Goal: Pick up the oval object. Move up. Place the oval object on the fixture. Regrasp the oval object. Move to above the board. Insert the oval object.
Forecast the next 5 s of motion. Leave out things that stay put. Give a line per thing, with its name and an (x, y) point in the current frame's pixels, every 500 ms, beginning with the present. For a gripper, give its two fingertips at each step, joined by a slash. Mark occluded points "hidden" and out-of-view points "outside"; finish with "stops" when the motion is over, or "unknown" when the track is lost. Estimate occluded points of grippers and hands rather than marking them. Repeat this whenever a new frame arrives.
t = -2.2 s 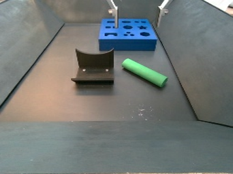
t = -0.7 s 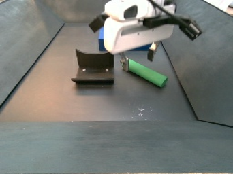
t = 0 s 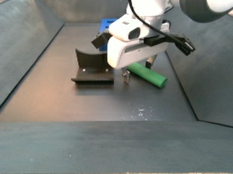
green oval peg: (145, 73) (146, 76) (148, 74) (151, 75) (152, 66) (155, 53) (159, 36) (158, 23) (145, 21) (130, 21) (119, 21)
gripper: (128, 81)/(146, 72) (139, 78)/(147, 74) (141, 77)/(148, 73) (143, 79)/(150, 74) (145, 68)/(153, 64) (146, 57)/(154, 53) (149, 41)/(158, 37) (150, 25)/(160, 22) (133, 24)/(146, 23) (122, 24)/(135, 24) (110, 23)/(124, 22)

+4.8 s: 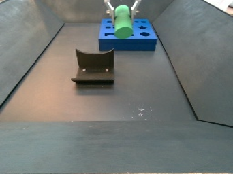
green oval peg: (123, 21) (113, 20) (103, 19) (95, 21) (96, 37) (96, 52) (95, 56) stops
gripper: (116, 24)/(129, 24) (103, 19)/(117, 19) (95, 17)/(109, 18) (86, 15)/(100, 16) (88, 32)/(101, 32) (89, 53)/(100, 53) (88, 55)/(100, 55) (79, 46)/(106, 46) (75, 26)/(105, 25) (87, 25)/(117, 24) (102, 25)/(132, 24)

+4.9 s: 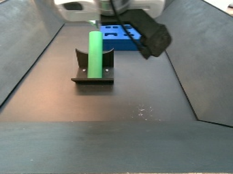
gripper: (99, 25)/(129, 24) (117, 37)/(144, 38) (120, 37)/(143, 40) (121, 38)/(140, 42) (123, 40)/(137, 41) (125, 43)/(133, 37) (130, 45)/(131, 35) (131, 45)/(132, 34) (129, 45)/(131, 34) (117, 44)/(118, 33) (108, 44)/(107, 34)

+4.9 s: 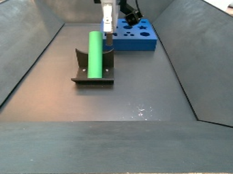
green oval peg: (95, 56) (95, 56) (97, 44) (98, 32) (99, 18) (101, 8) (102, 4) hidden hidden hidden hidden
gripper: (110, 44)/(109, 34) (102, 45)/(99, 34) (97, 42)/(95, 38) (100, 27)/(99, 20) (104, 4)/outside outside outside outside outside outside outside

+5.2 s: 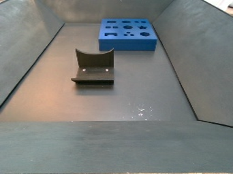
green oval peg: hidden hidden hidden (129, 0) (130, 2) (128, 3) (125, 4) (125, 5) (125, 6) (128, 8) (127, 7)

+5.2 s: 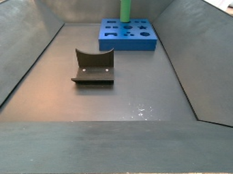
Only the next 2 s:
green oval peg: (126, 7) (128, 7) (129, 7) (128, 10) (127, 13)
gripper: outside outside outside outside outside/(129, 1)

